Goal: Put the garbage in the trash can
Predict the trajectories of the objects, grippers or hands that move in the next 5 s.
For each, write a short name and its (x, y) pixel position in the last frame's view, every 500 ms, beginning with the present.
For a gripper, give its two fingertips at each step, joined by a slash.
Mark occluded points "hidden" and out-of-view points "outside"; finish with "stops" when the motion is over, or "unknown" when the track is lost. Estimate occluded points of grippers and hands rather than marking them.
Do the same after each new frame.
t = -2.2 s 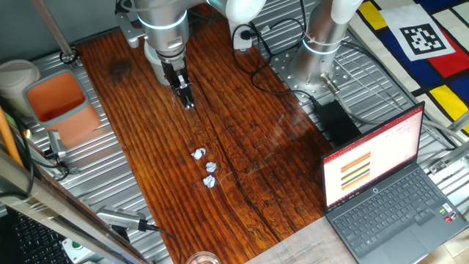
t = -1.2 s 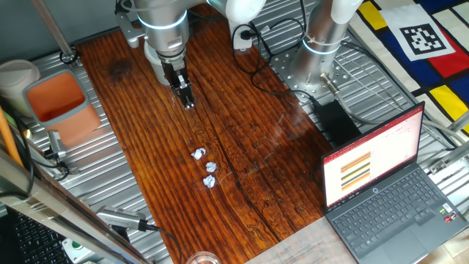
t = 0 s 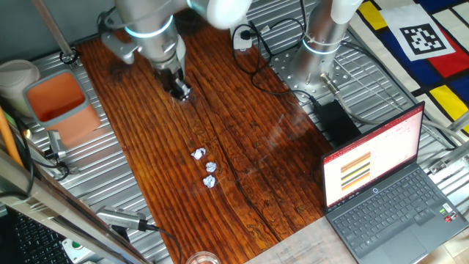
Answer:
crumpled paper ball: (199, 153) (199, 153) (199, 153) (199, 153) (199, 152) (189, 135) (177, 114) (171, 98) (174, 96) (174, 97) (170, 89)
gripper: (184, 103)/(177, 97) (177, 128)/(177, 128) (194, 150)/(187, 144) (200, 157)/(192, 150) (201, 158)/(193, 150) (192, 144)/(190, 142) (177, 117)/(174, 116) (171, 103)/(168, 102) stops

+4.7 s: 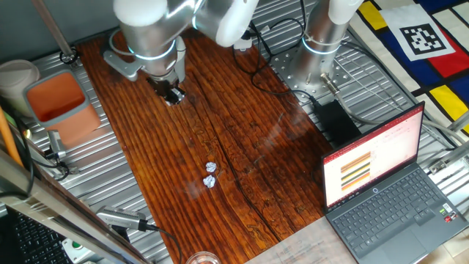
crumpled paper ball: (174, 98) (168, 84) (164, 69) (162, 54) (163, 51) (166, 53) (167, 53) (168, 55) (170, 56) hidden hidden
gripper: (172, 103)/(170, 101) (166, 91)/(163, 90) (157, 63)/(155, 62) (161, 53)/(159, 52) (161, 56)/(158, 55) (163, 59)/(160, 58) (165, 58)/(163, 57) (165, 59)/(162, 58) (168, 57)/(158, 54) stops

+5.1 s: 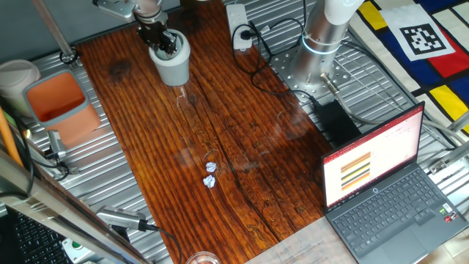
gripper: (169, 57)/(158, 53) (169, 57)/(158, 53) (168, 57)/(157, 53) (159, 55)/(154, 52) (169, 80)/(159, 75) (179, 105)/(170, 98) (177, 102)/(172, 100) (180, 103)/(169, 98) (185, 116)/(174, 111) (200, 147)/(184, 140) (212, 170)/(196, 162)

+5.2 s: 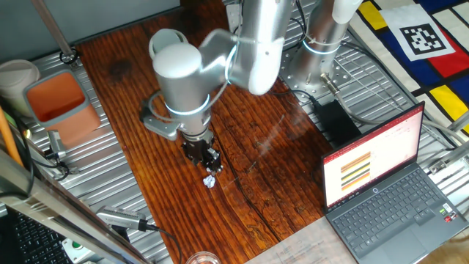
crumpled paper ball: (211, 167) (211, 166) (210, 165) (208, 158) (197, 140) (184, 113) (176, 95) (176, 92) (175, 87) (169, 64) (166, 50)
gripper: (214, 172)/(198, 164) (213, 169)/(201, 164) (214, 169)/(203, 164) (210, 165)/(205, 163) (196, 144)/(191, 142) (183, 115)/(177, 114) (176, 95)/(170, 94) (175, 95)/(170, 93) (174, 94)/(169, 91) (165, 64)/(161, 62) (166, 54)/(161, 52)

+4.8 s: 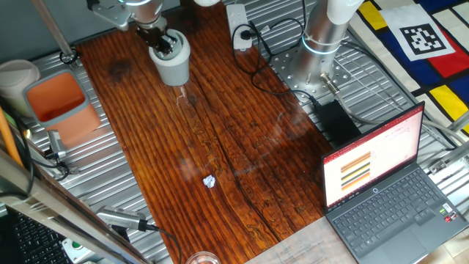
gripper: (165, 55)/(161, 52) (167, 54)/(163, 53) (168, 59)/(163, 57) (170, 57)/(159, 55) (175, 53)/(158, 50) (180, 81)/(167, 76) (195, 108)/(184, 102) (197, 112)/(187, 106) (198, 111)/(186, 107) (209, 137)/(198, 133) (227, 161)/(216, 156)

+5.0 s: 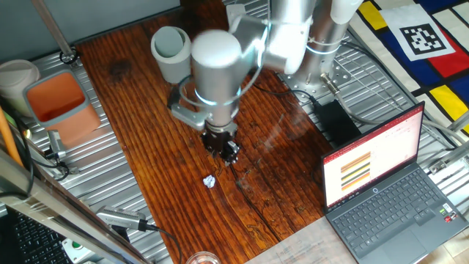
crumpled paper ball: (209, 181) (209, 181) (209, 181) (209, 181) (209, 181) (209, 181) (209, 181) (210, 181) (216, 180) (214, 170) (207, 153)
gripper: (227, 162)/(216, 156) (227, 163)/(216, 157) (227, 163)/(216, 158) (228, 163)/(217, 157) (227, 163)/(216, 157) (227, 163)/(217, 156) (218, 177)/(208, 170) (216, 184)/(206, 177) (216, 186)/(206, 179) (211, 179)/(205, 175) (200, 152)/(198, 151)

